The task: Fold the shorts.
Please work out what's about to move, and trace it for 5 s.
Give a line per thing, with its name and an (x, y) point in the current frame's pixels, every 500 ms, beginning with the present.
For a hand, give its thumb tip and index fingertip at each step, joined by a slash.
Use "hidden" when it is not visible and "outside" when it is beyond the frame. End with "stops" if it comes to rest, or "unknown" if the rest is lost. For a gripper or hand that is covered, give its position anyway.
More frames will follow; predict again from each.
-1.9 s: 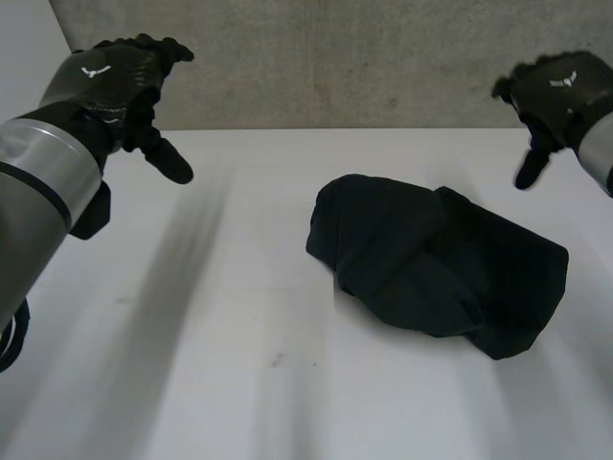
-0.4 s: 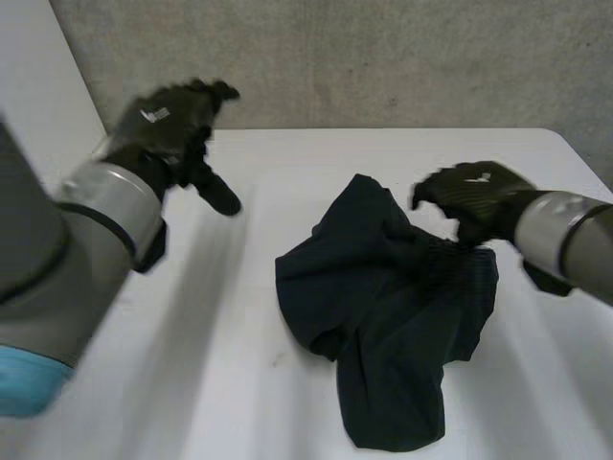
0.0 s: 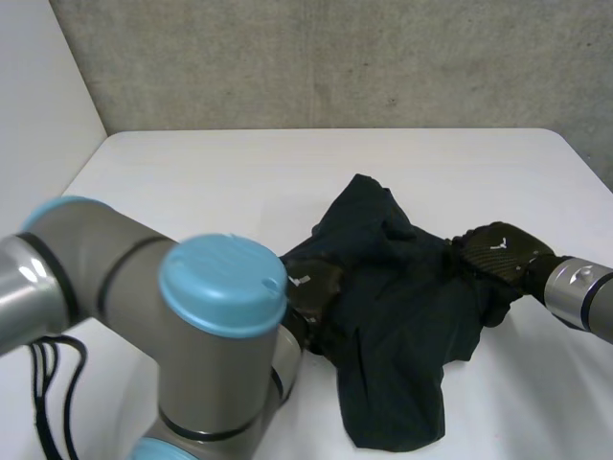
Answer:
dark navy shorts: (390, 306) (352, 289) (317, 281) (331, 285) (326, 283) (326, 277) (330, 273) (331, 273) (331, 275) (331, 278) (335, 263)
left robot hand: (340, 340)/(342, 276) (289, 294)/(300, 236) (242, 264)/(261, 208) (198, 330)/(212, 237) (228, 359)/(232, 276) (247, 340)/(247, 287) (257, 310)/(266, 270) (249, 287)/(264, 247) (230, 261)/(248, 225) (212, 236)/(231, 202) (221, 258)/(236, 223)
right robot hand: (465, 283)/(450, 258) (413, 285)/(396, 253) (369, 290)/(349, 254) (436, 324)/(399, 233) (433, 361)/(400, 277) (422, 331)/(399, 281) (419, 300)/(400, 265) (418, 277)/(400, 244) (415, 246)/(397, 218) (412, 216)/(395, 193) (409, 245)/(393, 222)

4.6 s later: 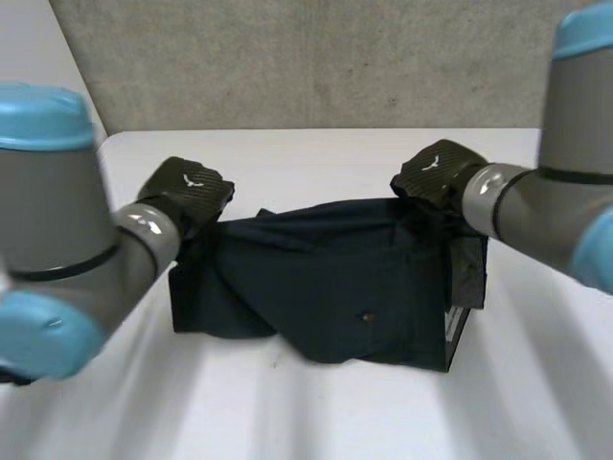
dark navy shorts: (331, 278) (336, 261) (340, 243) (337, 246) (335, 248) (328, 245) (304, 222) (324, 234) (343, 55) (314, 228) (308, 290)
left robot hand: (209, 232)/(229, 198) (224, 264)/(237, 228) (239, 295)/(245, 258) (229, 301)/(236, 265) (219, 308)/(226, 273) (198, 290)/(206, 257) (133, 175)/(143, 150) (204, 239)/(215, 214) outside (242, 270)/(252, 235) (204, 290)/(226, 210)
right robot hand: (412, 211)/(395, 189) (409, 251)/(393, 228) (406, 291)/(391, 267) (408, 307)/(395, 278) (411, 323)/(400, 289) (422, 310)/(411, 274) (468, 181)/(449, 156) (425, 249)/(410, 225) outside (410, 273)/(395, 246) (421, 353)/(404, 327)

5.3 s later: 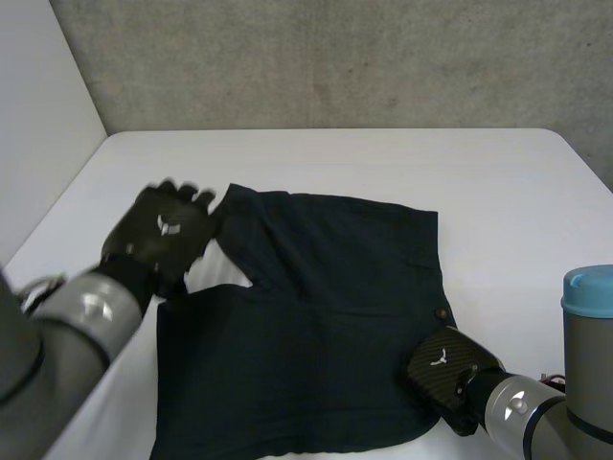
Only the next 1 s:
left robot hand: (182, 302)/(211, 195) (208, 277)/(231, 204) (233, 252)/(251, 213)

